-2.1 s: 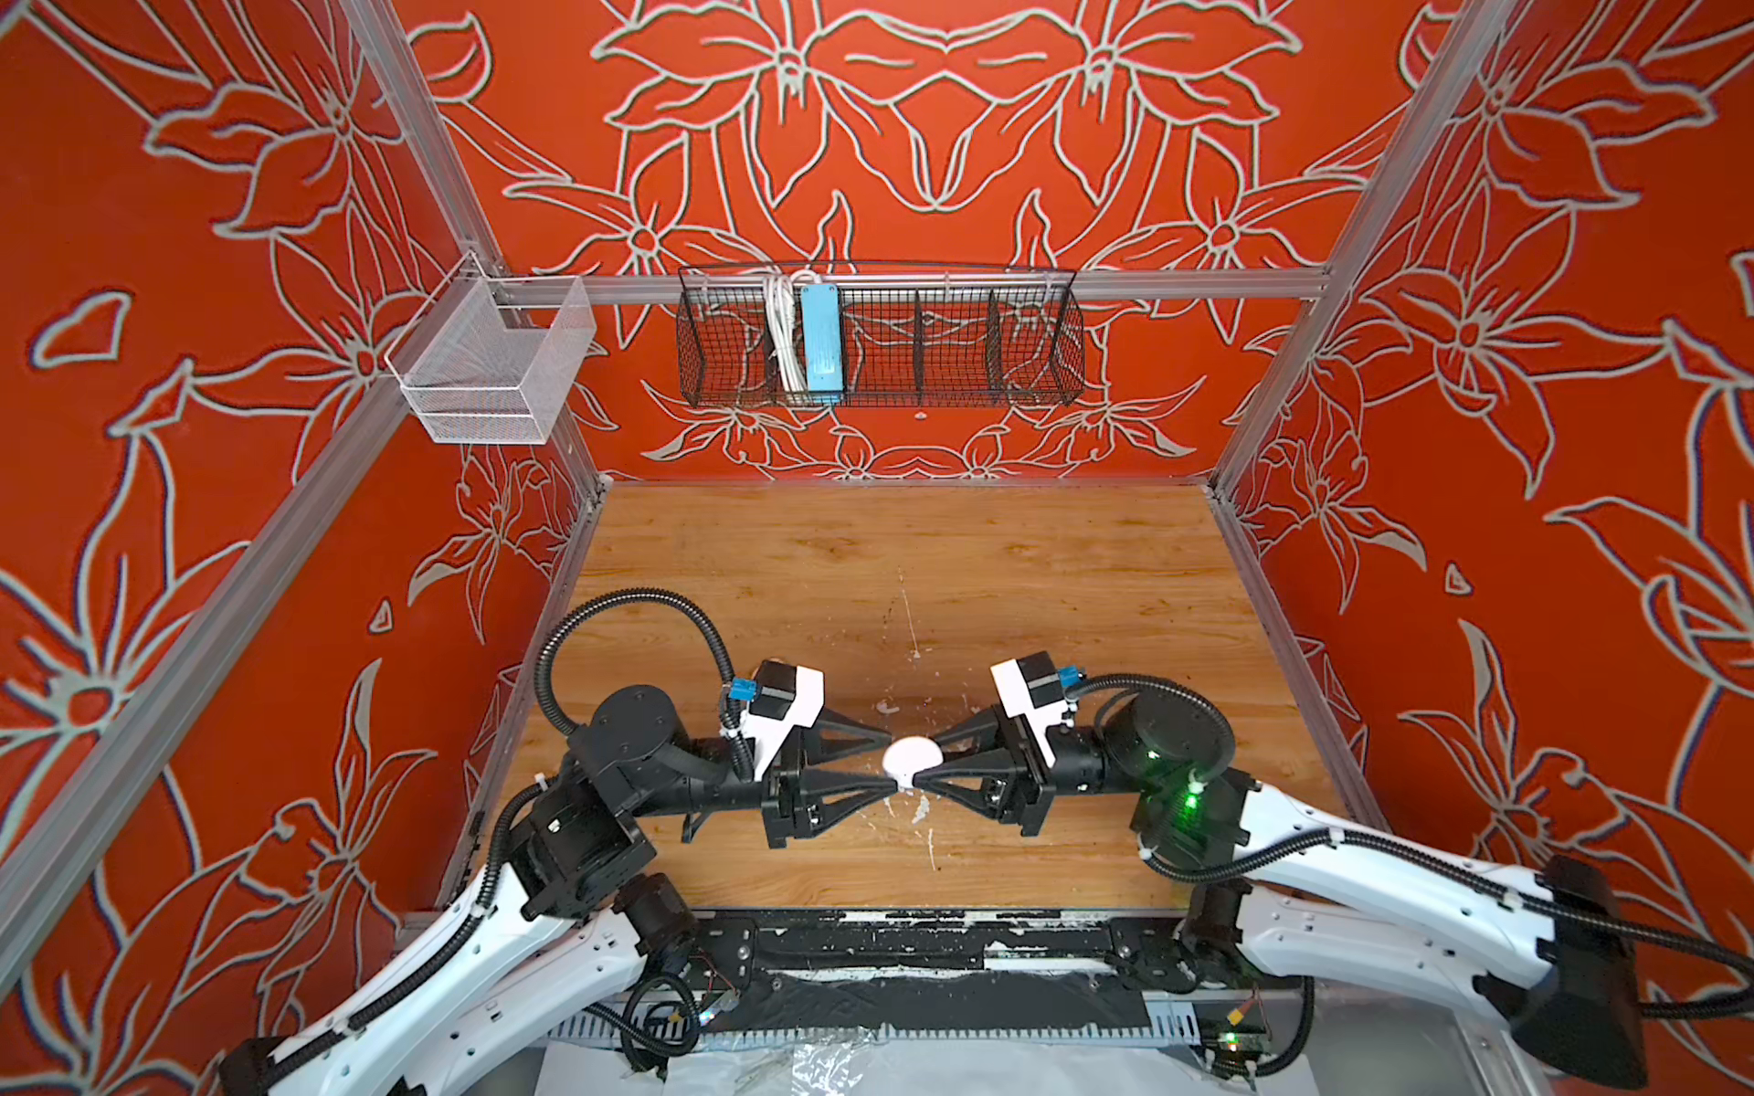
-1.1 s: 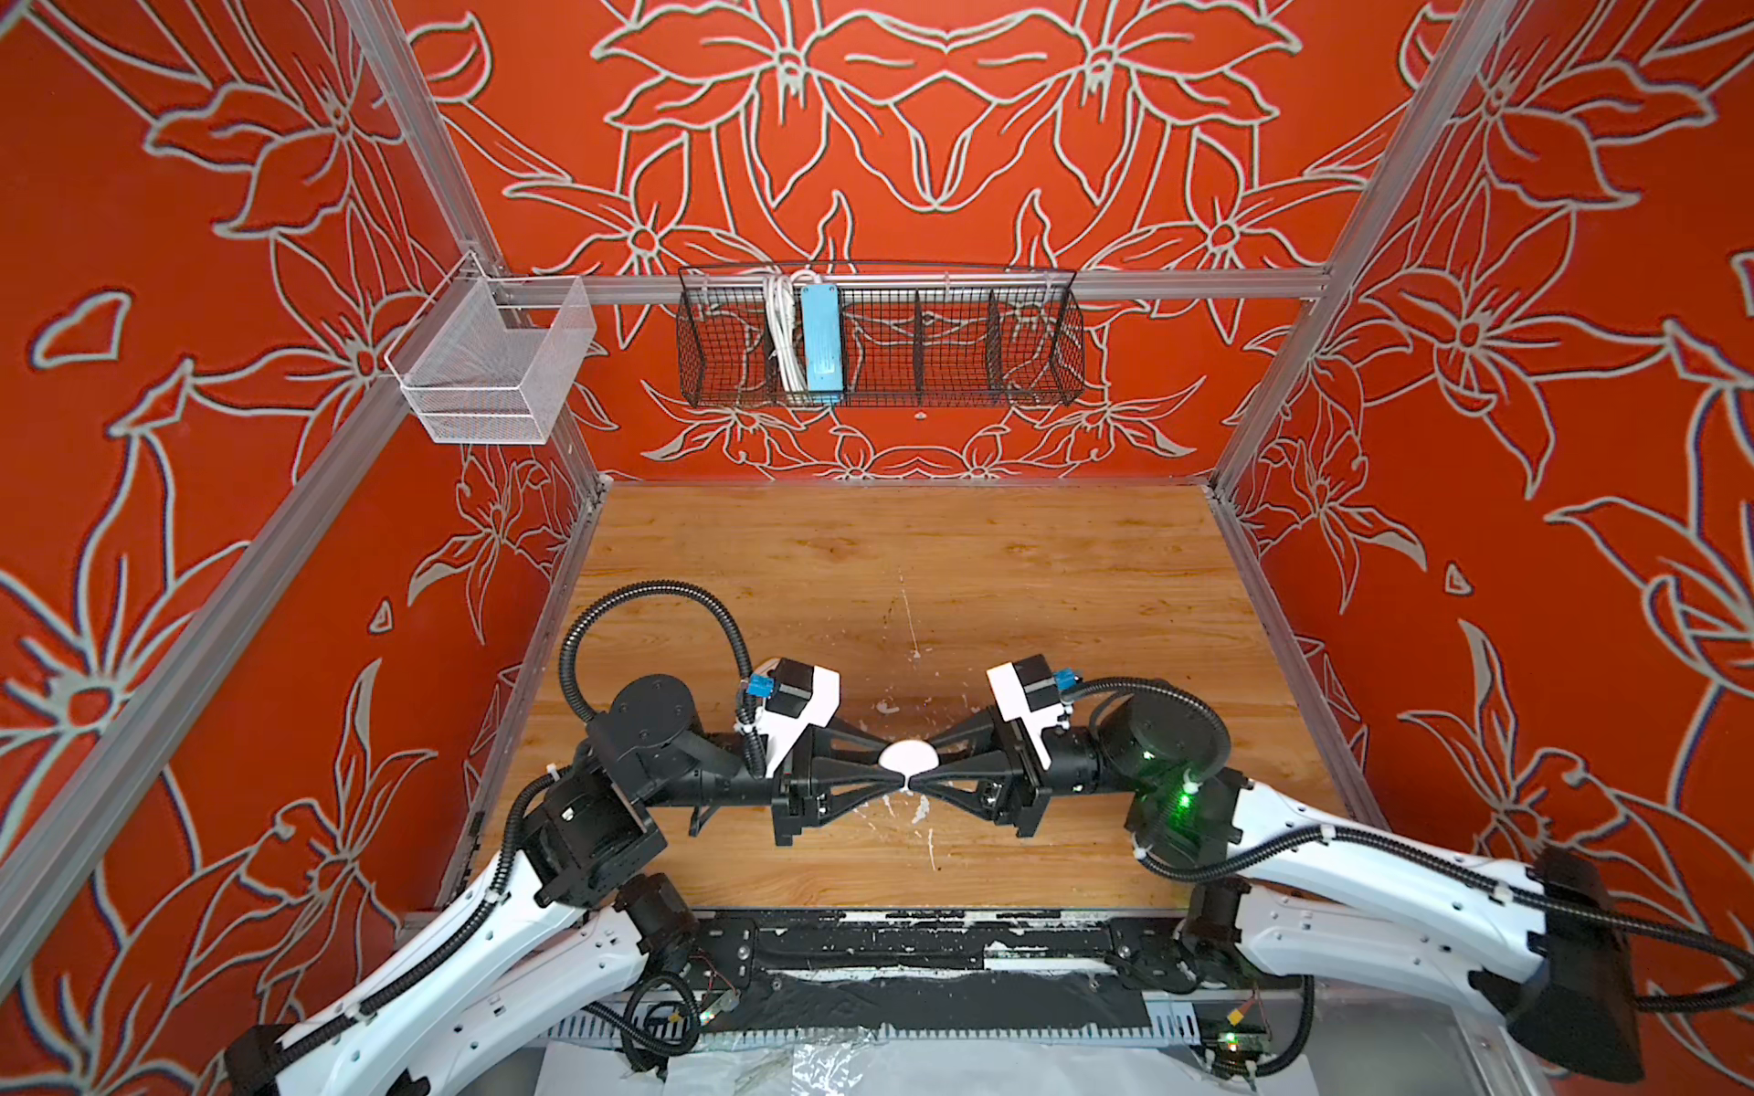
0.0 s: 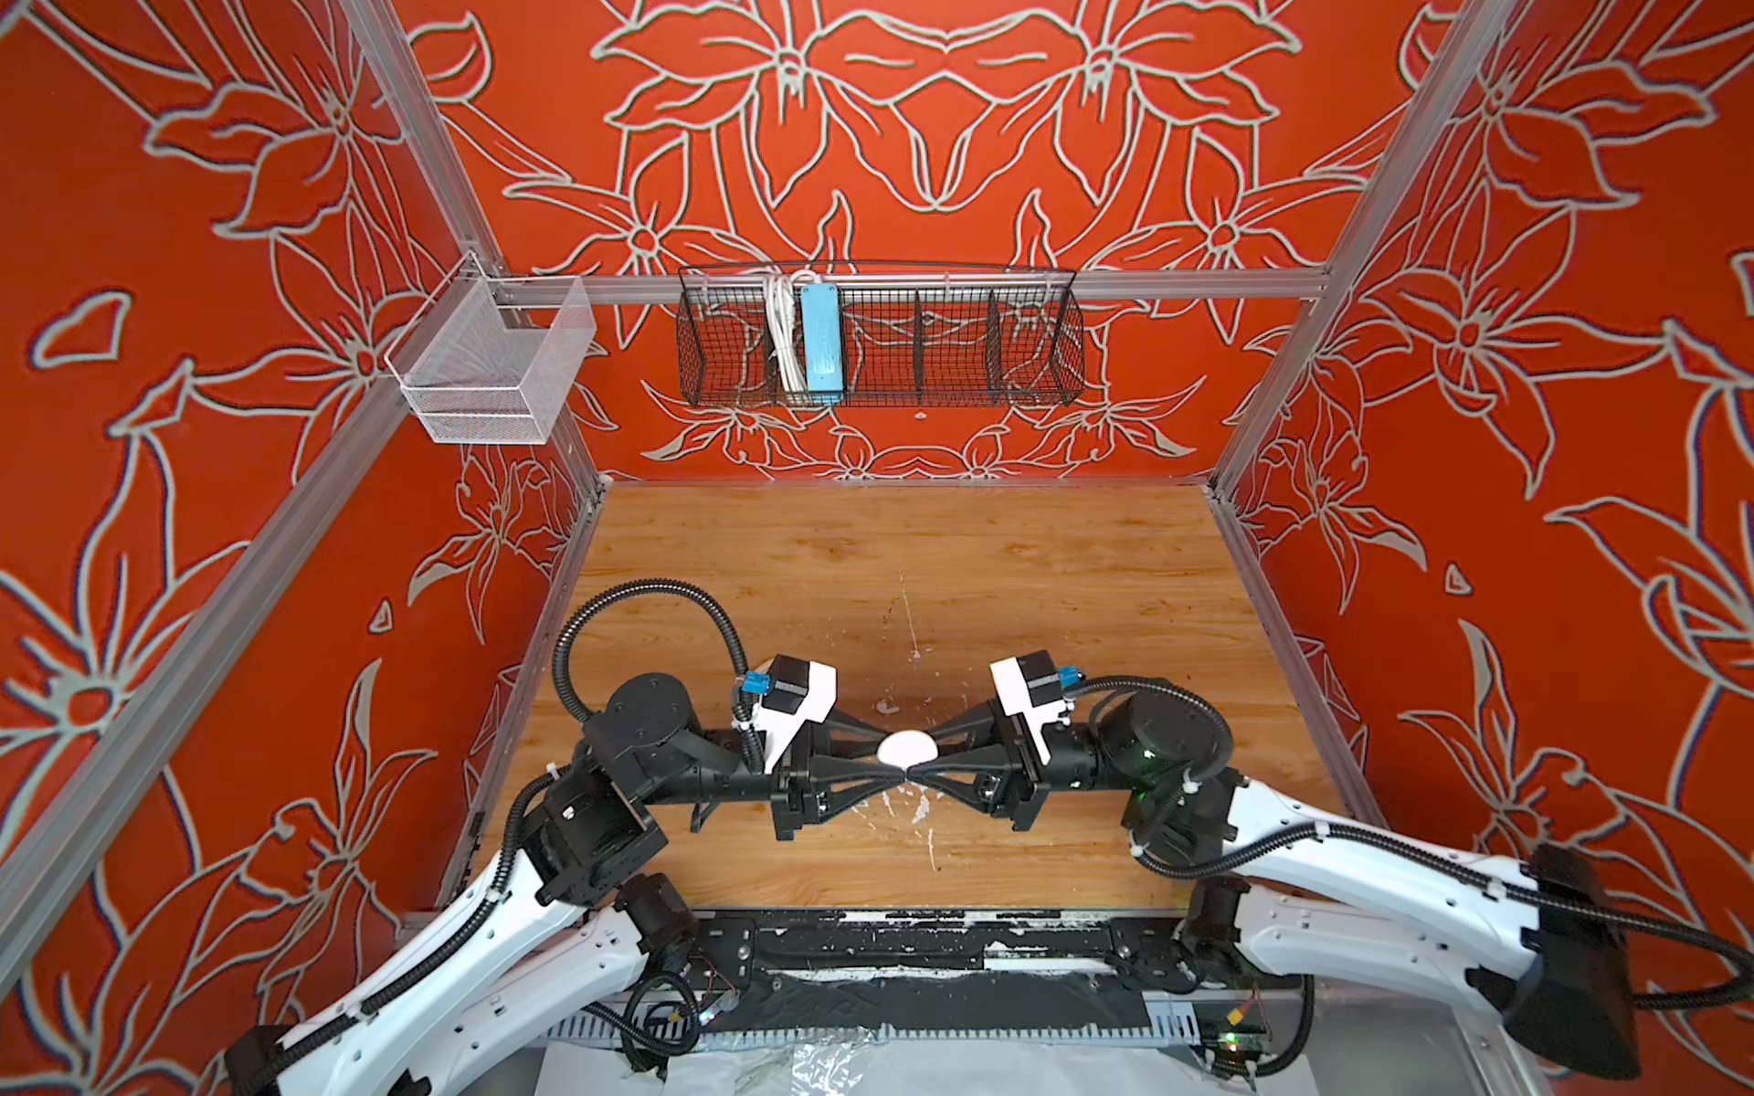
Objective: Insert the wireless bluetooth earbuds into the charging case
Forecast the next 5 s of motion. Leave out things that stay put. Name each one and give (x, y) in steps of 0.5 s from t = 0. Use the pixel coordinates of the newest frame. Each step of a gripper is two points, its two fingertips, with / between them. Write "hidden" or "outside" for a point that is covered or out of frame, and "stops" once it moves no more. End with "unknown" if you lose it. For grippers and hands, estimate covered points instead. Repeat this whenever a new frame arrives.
right gripper: (921, 732)/(907, 773) (913, 732)/(907, 773) (937, 715)/(921, 780) (956, 701)/(931, 786) (952, 701)/(930, 786) (948, 701)/(929, 786) (942, 698)/(921, 777) (936, 694)/(913, 767) (933, 689)/(907, 757) (950, 676)/(915, 739) (1001, 643)/(949, 688)

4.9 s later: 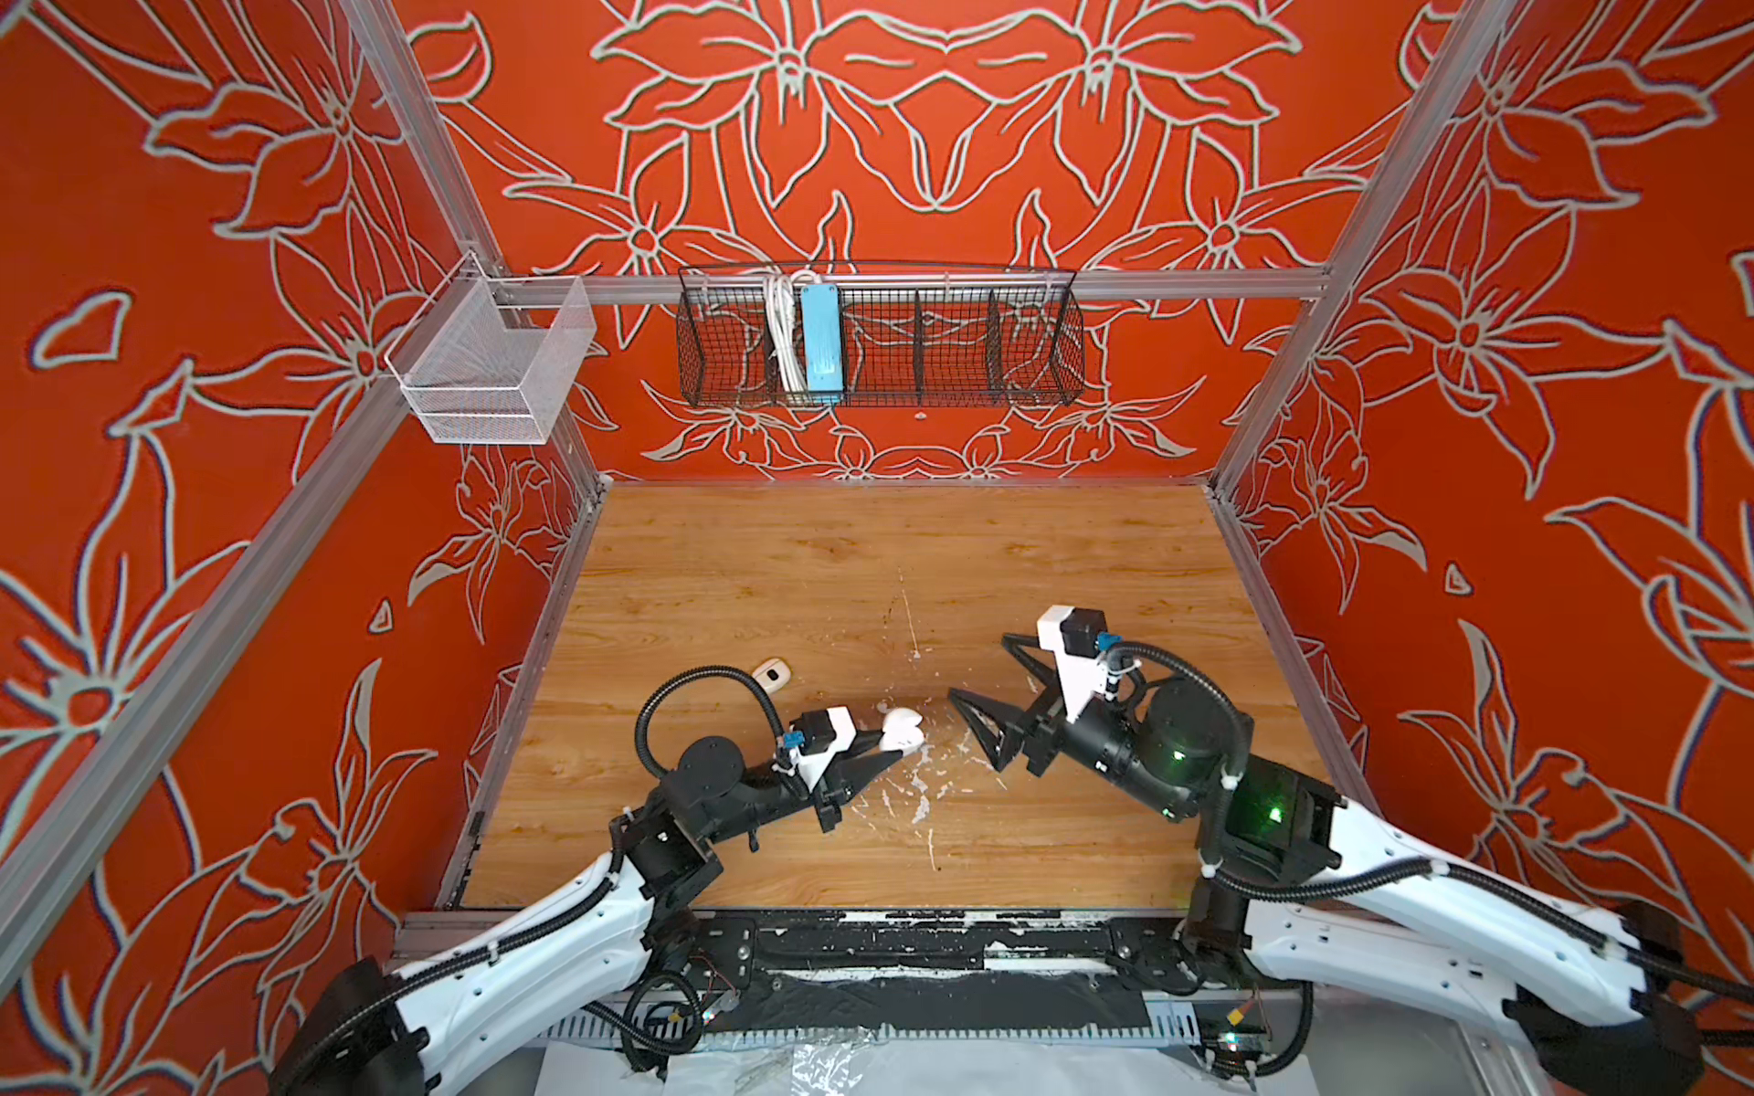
white charging case: (902, 729) (855, 699) (861, 715) (861, 721) (861, 721) (861, 723) (869, 729) stops
left gripper: (891, 732)/(904, 751) (844, 704)/(861, 721) (850, 721)/(866, 740) (850, 723)/(866, 743) (850, 726)/(866, 745) (850, 726)/(866, 745) (858, 732)/(872, 753) stops
right gripper: (1003, 638)/(948, 690) (995, 663)/(954, 677) (987, 690)/(962, 721) (989, 701)/(970, 737) (992, 707)/(981, 737) (995, 699)/(992, 732) (984, 690)/(976, 718) (978, 704)/(968, 726) stops

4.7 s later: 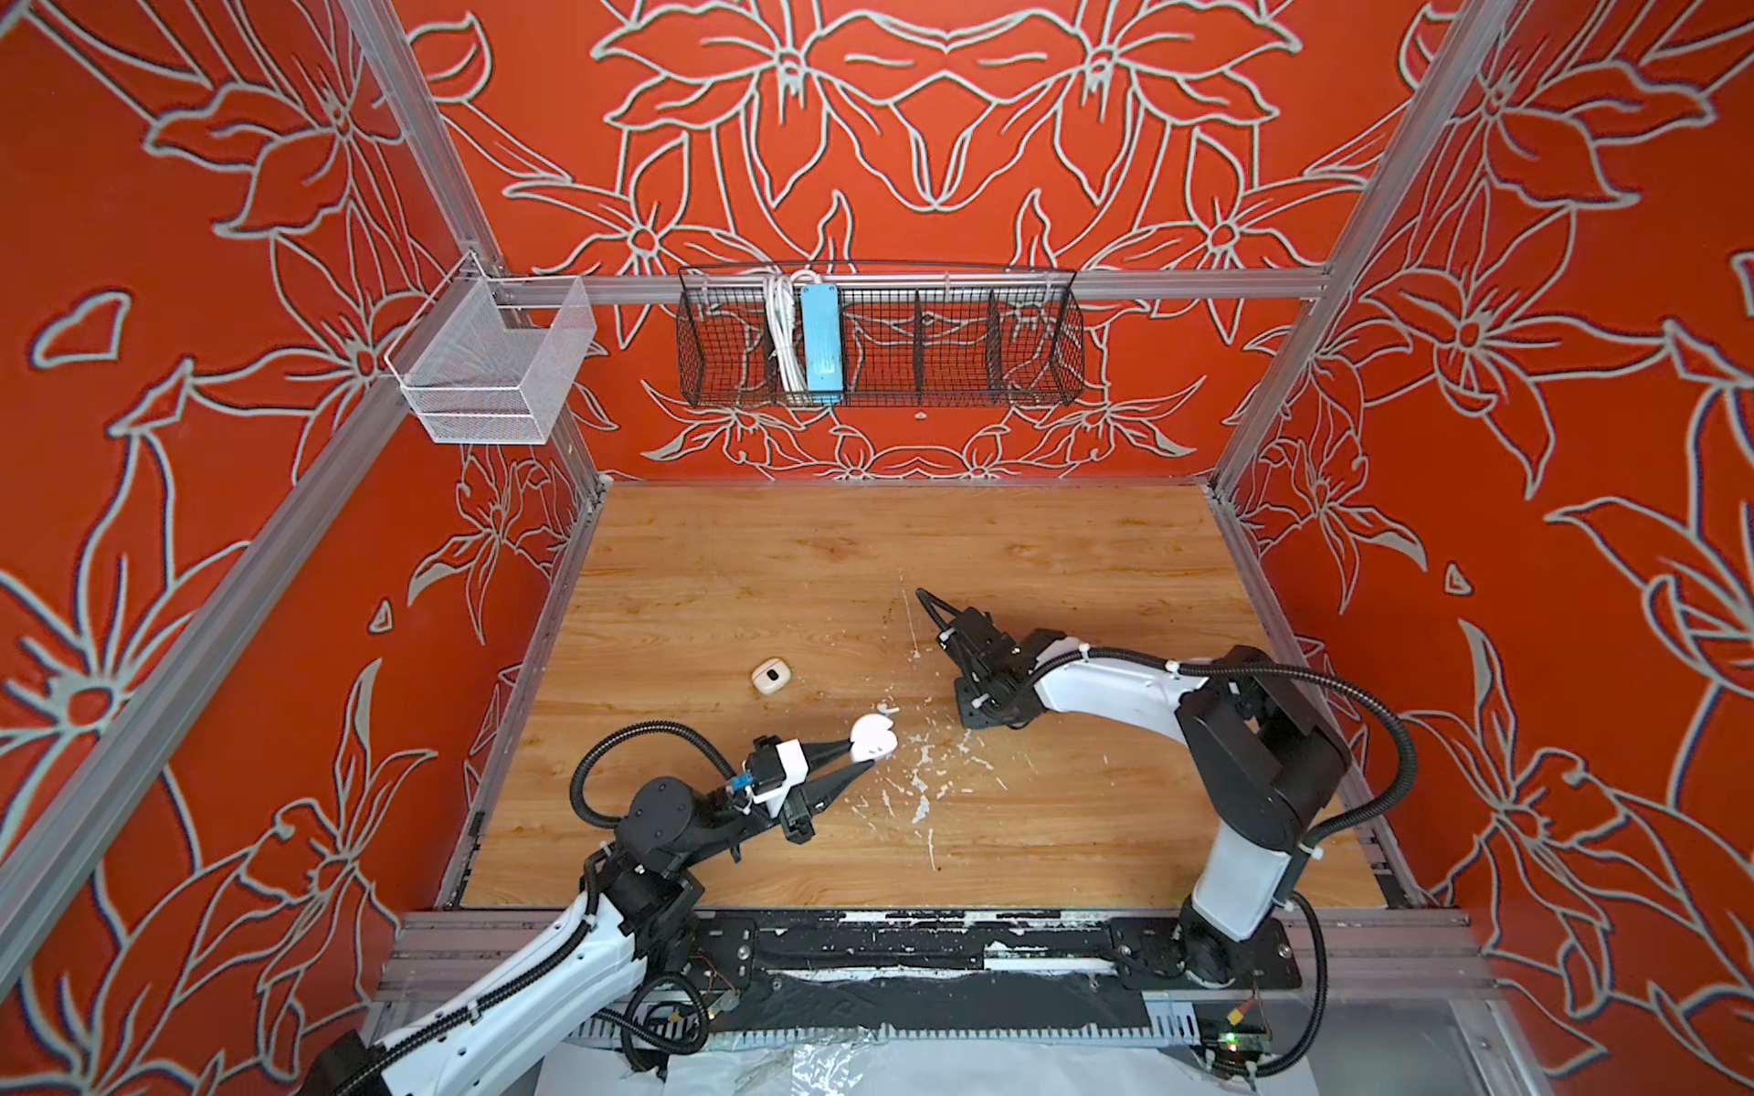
white charging case: (872, 737) (874, 739) (876, 741) (879, 744) (882, 748) (891, 758) (874, 747) (855, 724) (847, 718) stops
white earbud: hidden hidden hidden hidden hidden (987, 703) (976, 711) (930, 706) (886, 703) (858, 703) (849, 704)
right gripper: (978, 707)/(970, 726) (978, 709)/(970, 727) (978, 711)/(970, 728) (985, 709)/(978, 726) (1003, 701)/(997, 721) (995, 695)/(982, 706) (981, 704)/(969, 718) (937, 696)/(925, 711) (896, 692)/(882, 706) (869, 693)/(856, 704) (862, 692)/(846, 704)

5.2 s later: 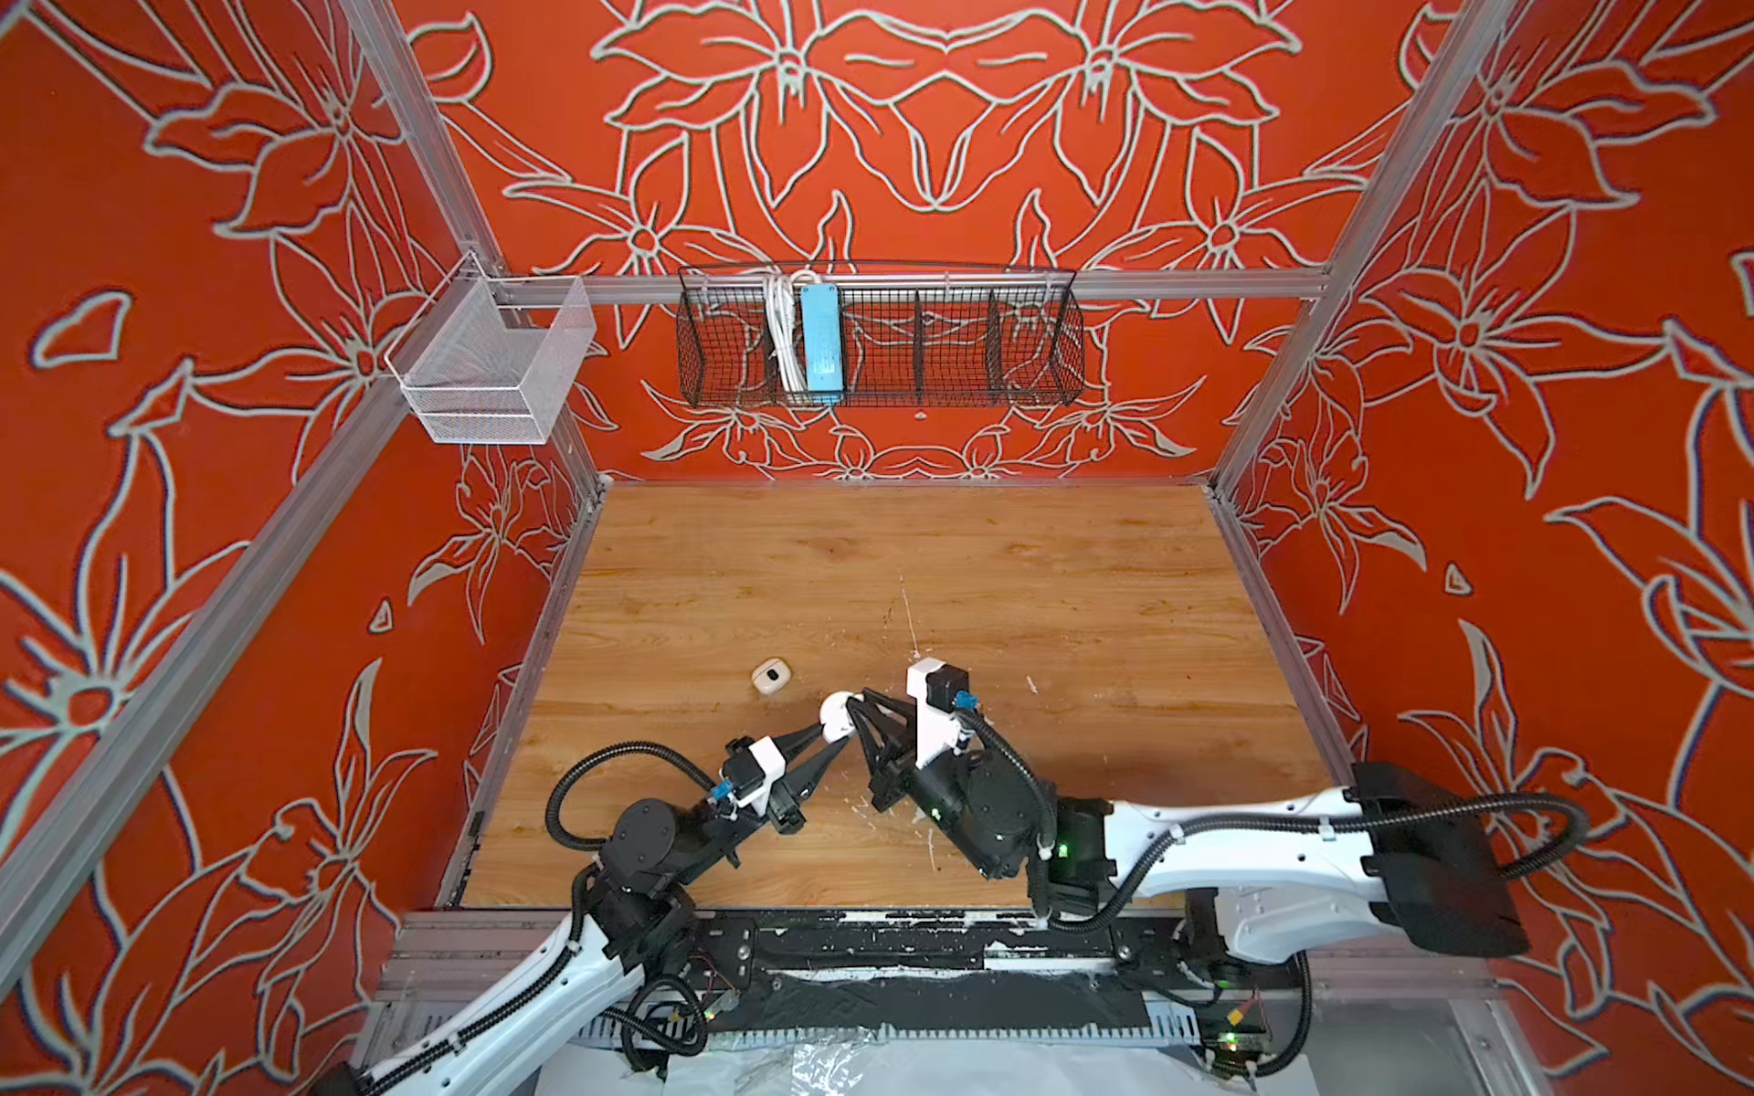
white charging case: (839, 715) (836, 712) (836, 712) (833, 709) (817, 691) (810, 683) (808, 682) stops
left gripper: (830, 721)/(847, 740) (828, 718)/(844, 737) (826, 718)/(842, 737) (822, 715)/(839, 733) (806, 701)/(827, 714) (799, 694)/(821, 705) (798, 693)/(819, 704) stops
right gripper: (861, 690)/(844, 704) (855, 693)/(839, 704) (857, 697)/(837, 713) (887, 692)/(859, 708) (963, 659)/(945, 662) (946, 683)/(931, 703) (913, 686)/(904, 711) (902, 693)/(895, 721) (897, 703)/(890, 734) (891, 712)/(885, 748) (874, 688)/(866, 718)

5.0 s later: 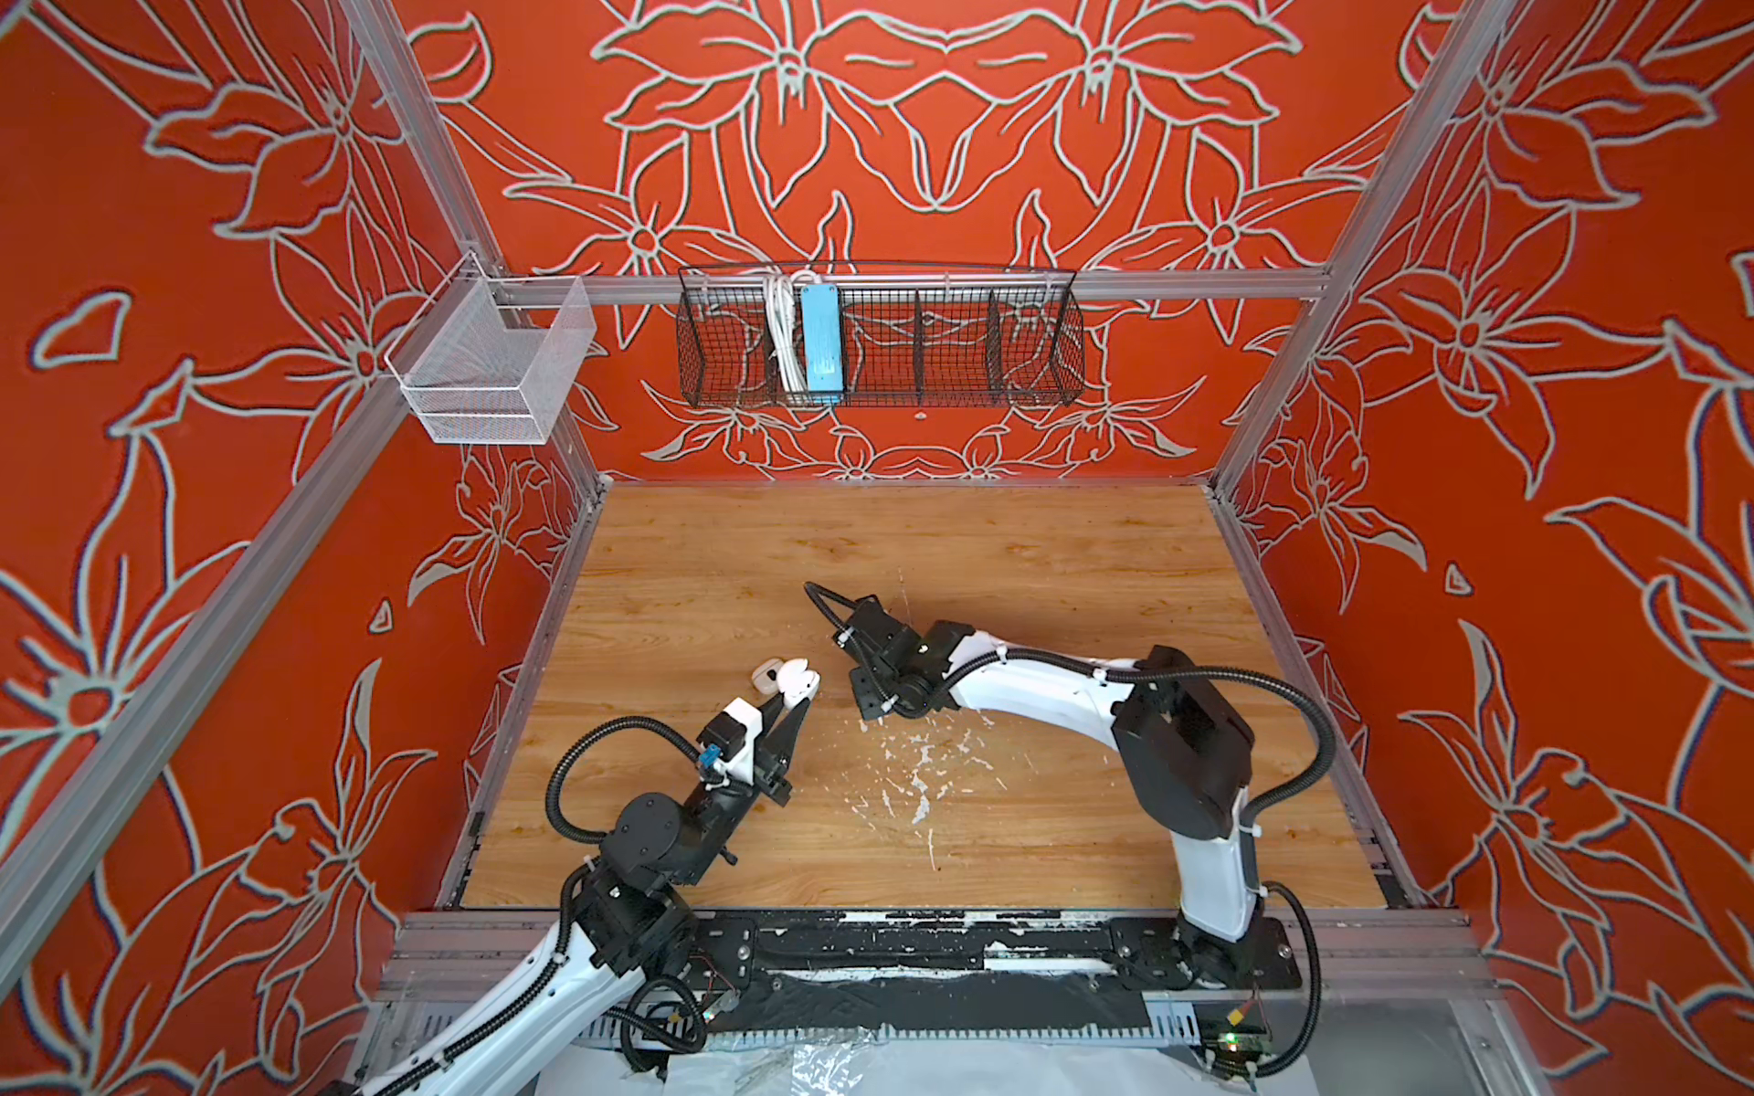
right gripper: (874, 688)/(866, 718) (874, 699)/(866, 726) (871, 702)/(863, 726) (869, 704)/(861, 726) (869, 704)/(861, 726) (870, 705)/(862, 727) (880, 702)/(874, 726) (902, 690)/(902, 721) (872, 707)/(869, 737) (872, 707)/(869, 734) (882, 712)/(885, 740)

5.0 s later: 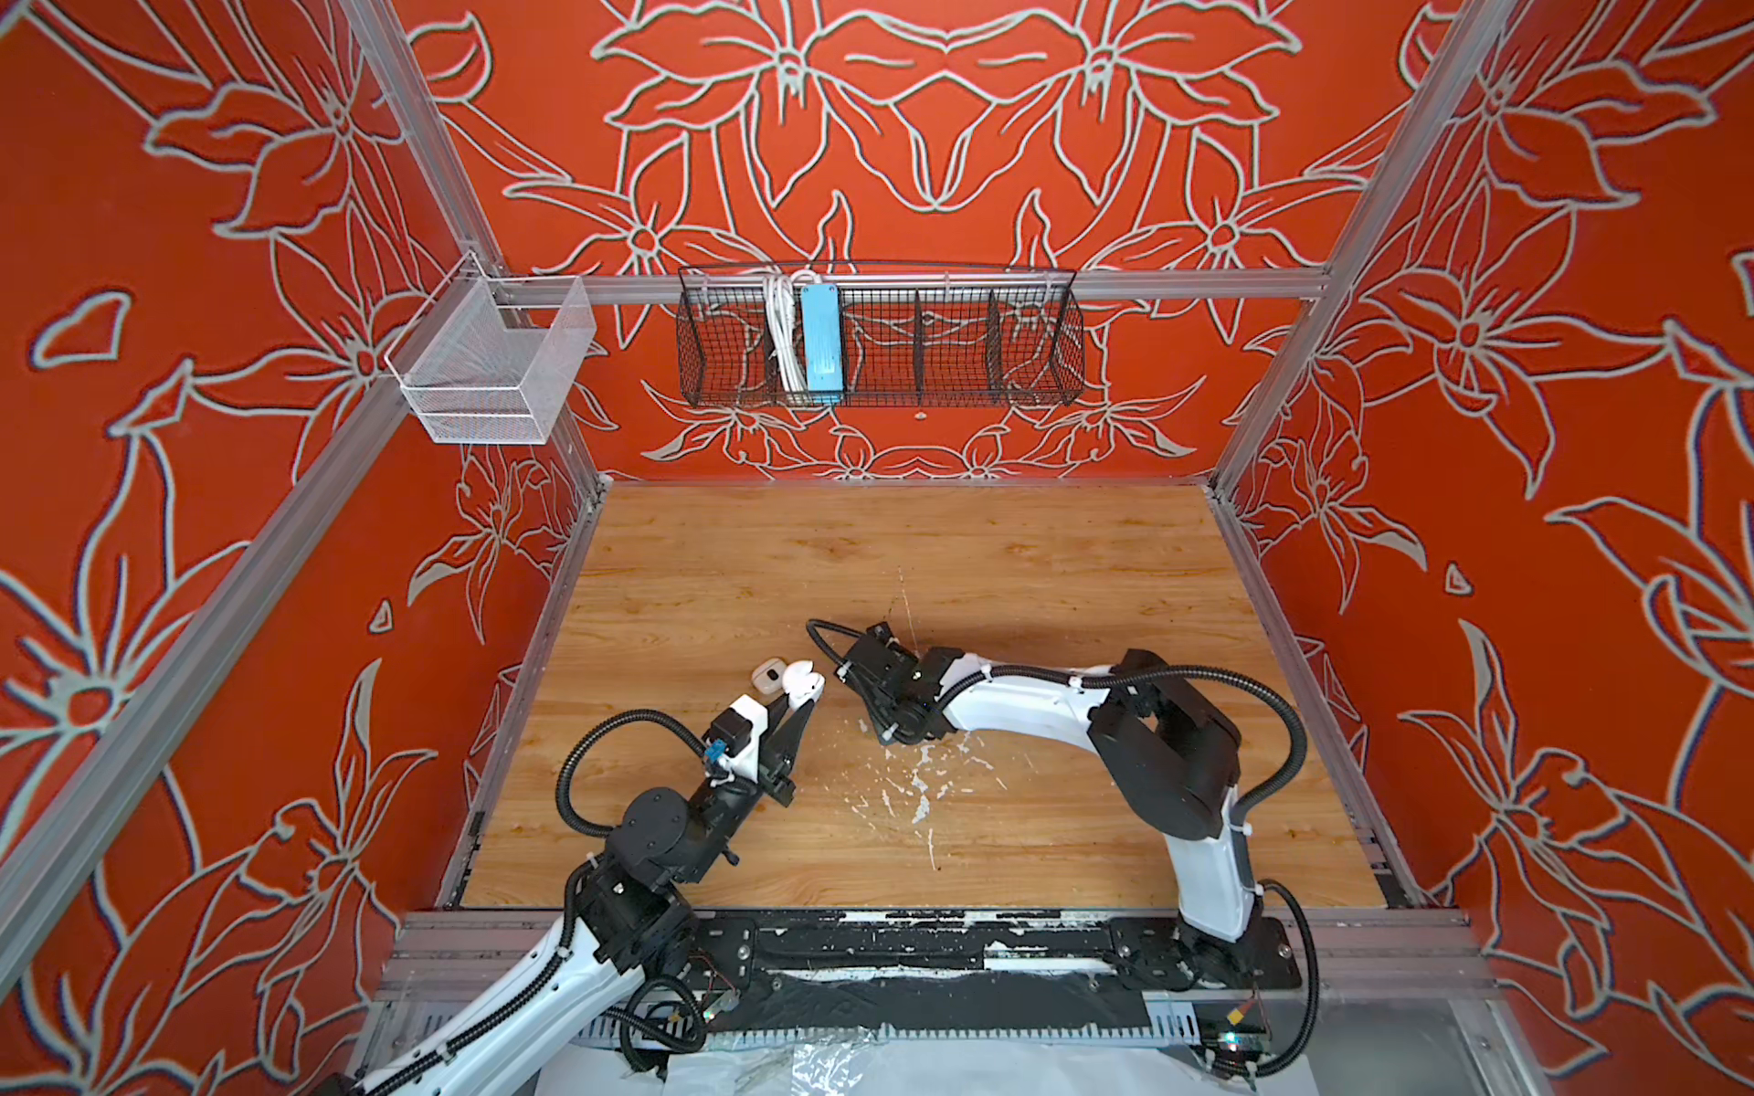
right gripper: (882, 712)/(885, 740) (890, 703)/(889, 728) (877, 688)/(871, 713) (865, 681)/(857, 705) (861, 688)/(854, 711) (859, 697)/(853, 717) (858, 701)/(852, 720) (858, 701)/(852, 719) (858, 701)/(852, 718) (861, 701)/(858, 720) (891, 696)/(892, 715)

